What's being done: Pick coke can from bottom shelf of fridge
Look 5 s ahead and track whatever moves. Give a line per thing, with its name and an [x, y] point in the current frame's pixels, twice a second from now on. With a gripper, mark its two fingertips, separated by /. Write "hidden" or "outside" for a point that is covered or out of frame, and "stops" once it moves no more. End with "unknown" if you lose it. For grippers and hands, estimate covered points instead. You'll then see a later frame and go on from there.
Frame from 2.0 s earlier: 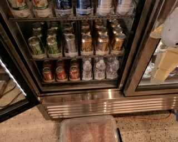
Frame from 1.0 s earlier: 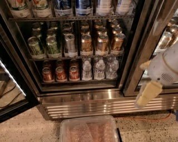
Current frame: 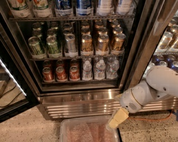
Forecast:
robot gripper with yellow fingers: [108, 128]/[115, 98] [96, 123]/[104, 95] [81, 112]/[89, 84] [80, 113]/[90, 85] [74, 124]/[89, 95] [67, 134]/[87, 105] [65, 133]/[86, 104] [61, 128]/[83, 102] [59, 121]/[83, 97] [59, 117]/[83, 94] [59, 111]/[82, 90]

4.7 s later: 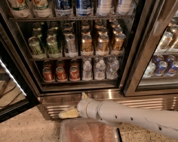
robot gripper with yellow fingers: [59, 116]/[83, 93] [58, 108]/[82, 88] [57, 101]/[81, 82] [57, 95]/[79, 79] [60, 90]/[73, 81] [56, 93]/[76, 79] [50, 93]/[72, 79] [45, 91]/[68, 78] [45, 91]/[67, 79] [47, 88]/[64, 79] [48, 85]/[63, 77]

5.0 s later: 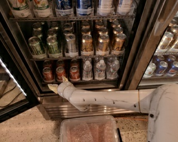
red coke can: [61, 74] [60, 74] [60, 74] [60, 74] [59, 74] [58, 74] [59, 74] [58, 73] [58, 68] [58, 65] [58, 67]
red coke can: [61, 66] [61, 66] [61, 66] [61, 66] [61, 66] [61, 66] [61, 66] [61, 66] hidden hidden [61, 70]
robot gripper with yellow fingers: [48, 85]/[63, 77] [50, 83]/[65, 73] [52, 82]/[66, 72] [52, 80]/[66, 70] [50, 79]/[64, 69] [50, 78]/[63, 69] [51, 76]/[63, 69] [52, 74]/[63, 67] [51, 69]/[62, 64] [51, 63]/[62, 60] [51, 65]/[63, 61]

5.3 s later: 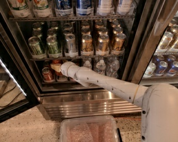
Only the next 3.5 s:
red coke can: [58, 67] [61, 69] [63, 71] [64, 71] [63, 71] [65, 76] [69, 81] [76, 81]
robot gripper with yellow fingers: [51, 65]/[63, 61] [54, 68]/[66, 63] [56, 70]/[68, 65] [57, 70]/[70, 65] [56, 70]/[69, 65] [58, 74]/[71, 69] [62, 79]/[76, 74] [70, 79]/[83, 74]

